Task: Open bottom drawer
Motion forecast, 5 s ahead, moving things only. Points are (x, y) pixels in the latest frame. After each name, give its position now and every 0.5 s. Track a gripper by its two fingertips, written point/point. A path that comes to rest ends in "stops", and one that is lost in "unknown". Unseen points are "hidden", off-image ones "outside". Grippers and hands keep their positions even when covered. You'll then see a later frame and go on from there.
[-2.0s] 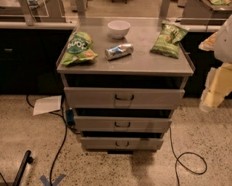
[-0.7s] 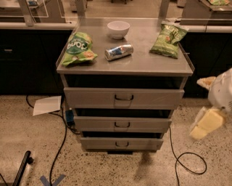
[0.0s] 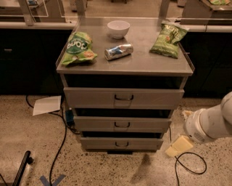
robot gripper with yellow fingers: (168, 154)/(183, 113) (153, 147)/(171, 111) (150, 140)/(164, 114) (152, 134)/(160, 120) (154, 129)/(156, 126) (149, 133)/(150, 130) (143, 137)/(145, 134) (140, 136)/(142, 133) (141, 137)/(143, 134) (141, 139)/(143, 137) (142, 143)/(144, 141)

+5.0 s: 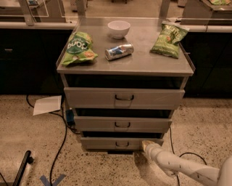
robot gripper with yellow fingers: (142, 143)/(144, 141) (142, 143)/(144, 140) (143, 141)/(145, 139) (141, 138)/(144, 136) (140, 134)/(143, 133) (141, 135)/(143, 133) (141, 135)/(144, 133) (142, 136)/(144, 134) (142, 137)/(144, 135) stops

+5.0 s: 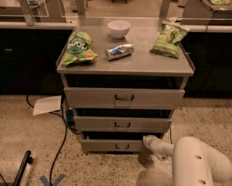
gray drawer with black handle: (122, 143) (122, 144) (122, 147) (122, 149) (122, 151) (122, 152) (122, 153) (122, 156) (122, 159) stops
robot gripper with yellow fingers: (143, 138)/(145, 136) (143, 139)/(145, 138) (144, 144)/(145, 142) (145, 150)/(146, 148) (147, 154)/(148, 151) (148, 157)/(149, 154) (147, 158)/(148, 156) (147, 161)/(148, 159) (146, 167)/(147, 166) stops

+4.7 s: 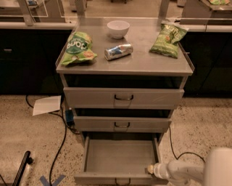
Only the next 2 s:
robot gripper with yellow fingers: (147, 170)/(148, 167) (146, 168)/(146, 166) (144, 166)/(145, 164) (142, 166)/(144, 166) (134, 166)/(142, 170)

